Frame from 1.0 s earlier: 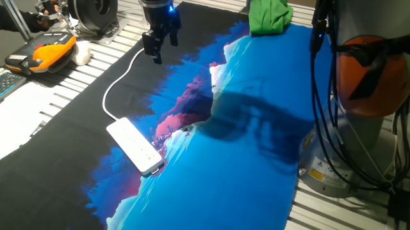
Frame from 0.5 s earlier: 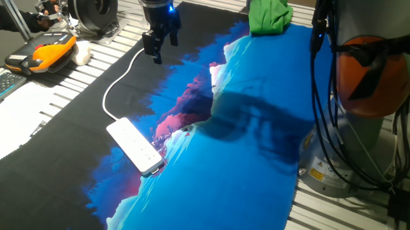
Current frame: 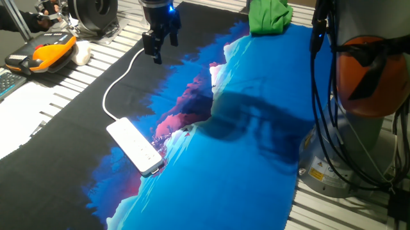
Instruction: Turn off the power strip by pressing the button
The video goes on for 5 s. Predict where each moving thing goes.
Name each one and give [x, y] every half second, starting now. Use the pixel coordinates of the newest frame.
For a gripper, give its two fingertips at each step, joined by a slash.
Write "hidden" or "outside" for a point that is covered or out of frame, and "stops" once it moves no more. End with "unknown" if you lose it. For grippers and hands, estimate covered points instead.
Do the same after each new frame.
black two-finger robot gripper: [158, 63]/[174, 45] [161, 62]/[173, 50] [165, 61]/[172, 55] [167, 59]/[169, 57] [167, 59]/[169, 57] [167, 59]/[169, 57] [165, 60]/[168, 59] [152, 72]/[157, 70] [143, 91]/[146, 90] [138, 111]/[141, 111] [128, 127]/[131, 126]

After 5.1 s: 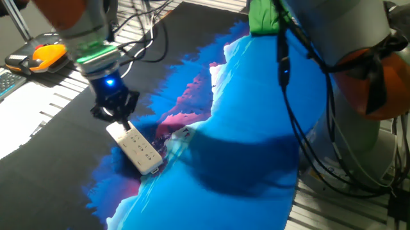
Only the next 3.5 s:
black two-finger robot gripper: [126, 130]/[129, 129] [124, 133]/[129, 130] [118, 149]/[129, 144] [118, 155]/[130, 150] [121, 158]/[133, 153] [123, 160]/[134, 154] [120, 157]/[132, 152] [118, 150]/[129, 144]

